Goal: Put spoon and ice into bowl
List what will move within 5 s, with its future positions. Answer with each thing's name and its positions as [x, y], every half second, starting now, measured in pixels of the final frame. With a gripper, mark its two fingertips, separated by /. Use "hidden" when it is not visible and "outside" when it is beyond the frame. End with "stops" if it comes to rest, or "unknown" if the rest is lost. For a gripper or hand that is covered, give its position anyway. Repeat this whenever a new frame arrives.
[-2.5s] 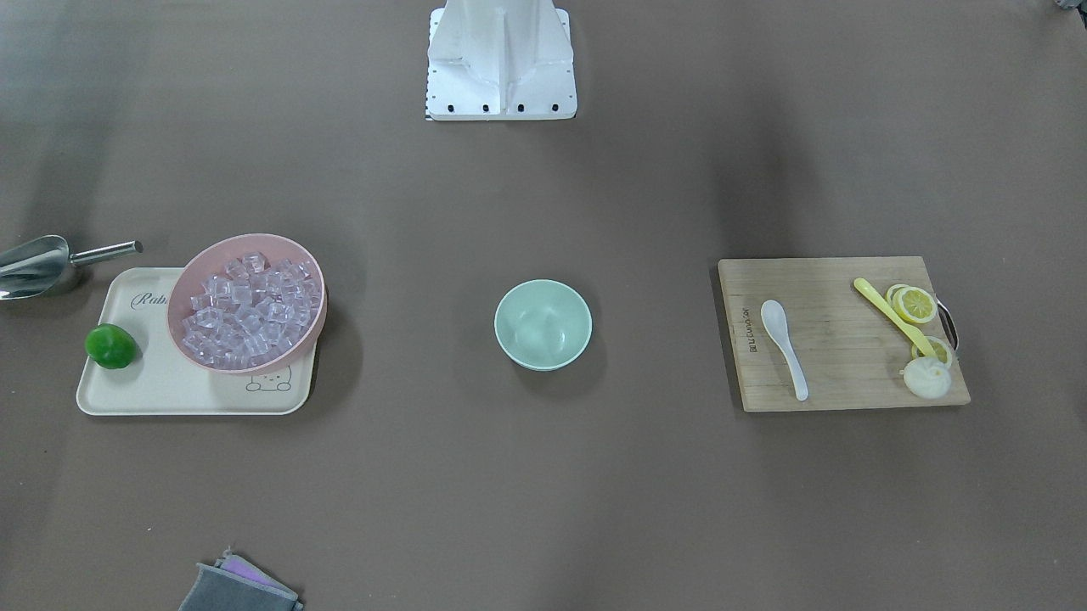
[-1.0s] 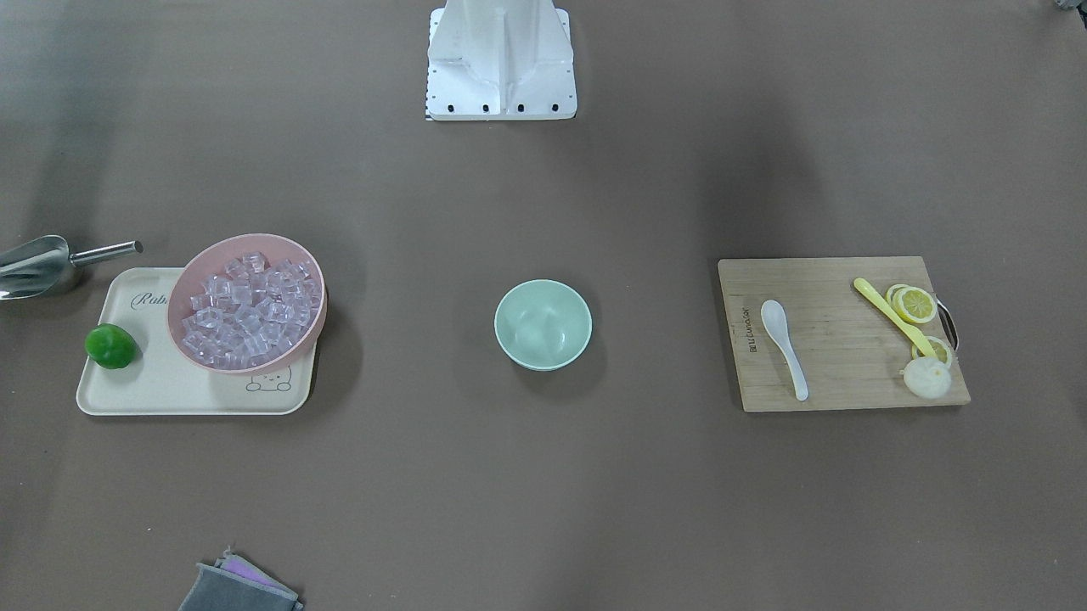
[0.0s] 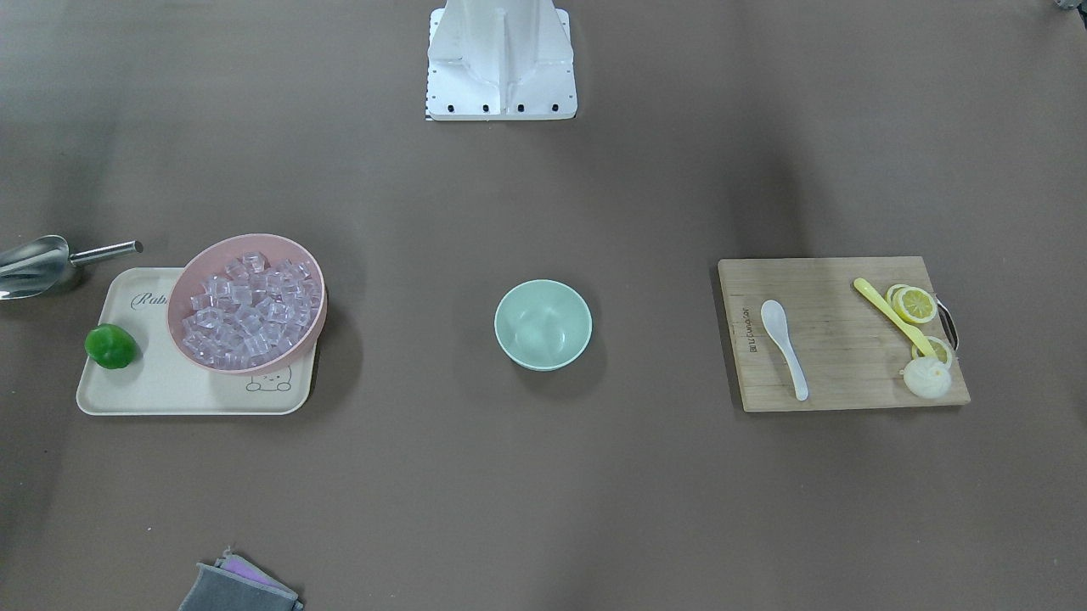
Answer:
white spoon: [783, 346] [783, 346] [783, 346] [783, 346] [783, 346] [784, 347] [788, 348] [756, 347] [723, 345] [671, 338] [598, 324]
robot's left gripper: outside [1072, 298]/[1005, 268] [967, 343]/[904, 328] [882, 361]/[822, 357] [843, 360]/[788, 361] [820, 359]/[773, 362] [808, 362]/[777, 364] [794, 364]/[783, 365] [757, 366]/[747, 366] [662, 357]/[653, 358] [580, 337]/[570, 339]
robot's right gripper: outside [90, 217]/[10, 257] [205, 253]/[130, 277] [248, 259]/[170, 274] [262, 261]/[183, 274] [263, 261]/[185, 274] [263, 261]/[185, 273] [264, 261]/[186, 273] [280, 264]/[203, 278] [301, 288]/[226, 302] [302, 305]/[228, 319]

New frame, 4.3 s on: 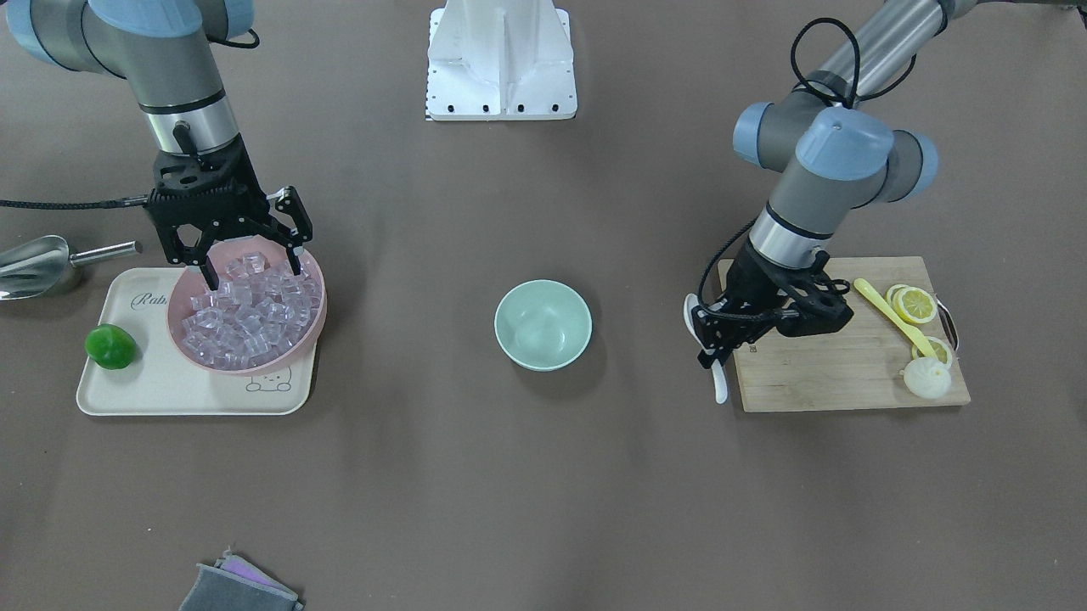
white spoon: [705, 345] [632, 330] [564, 318] [558, 332] [554, 345] stops
robot's left gripper: [712, 364]/[702, 365] [608, 347]/[598, 348] [571, 333]/[561, 335] [573, 327]/[548, 331] [641, 302]/[579, 302] [839, 316]/[770, 300] [913, 316]/[844, 296] stops
robot's right gripper: [296, 275]/[221, 289] [302, 300]/[227, 313] [302, 307]/[228, 321] [301, 309]/[227, 323] [297, 313]/[223, 322] [290, 321]/[218, 322] [279, 329]/[212, 330] [285, 337]/[233, 338] [280, 342]/[239, 343] [276, 344]/[239, 345] [268, 348]/[249, 349]

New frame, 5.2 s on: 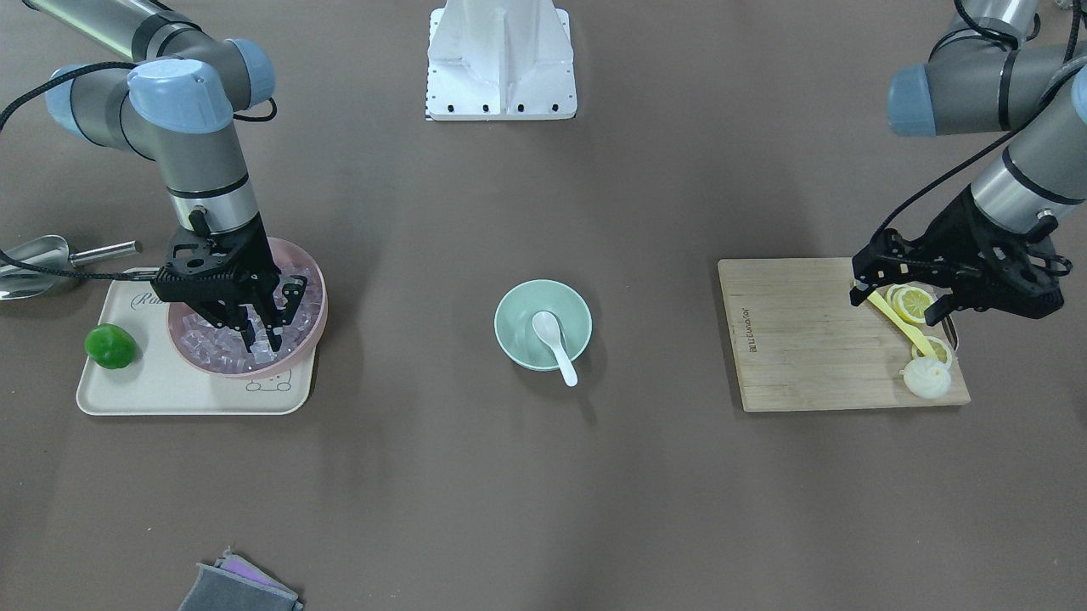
clear ice cube: [262, 348] [326, 331] [391, 314] [468, 307] [515, 304] [522, 315] [523, 329] stops
robot's left gripper: [926, 320]/[857, 301] [1071, 320]/[989, 299] outside outside outside outside outside outside outside outside outside
robot's right gripper: [277, 349]/[257, 350] [333, 343]/[313, 346] [399, 320]/[379, 322] [476, 309]/[457, 311] [528, 308]/[510, 310] [543, 303]/[526, 304] [572, 294]/[526, 298] [562, 307]/[495, 313] [414, 332]/[339, 340] [174, 322]/[86, 336] outside

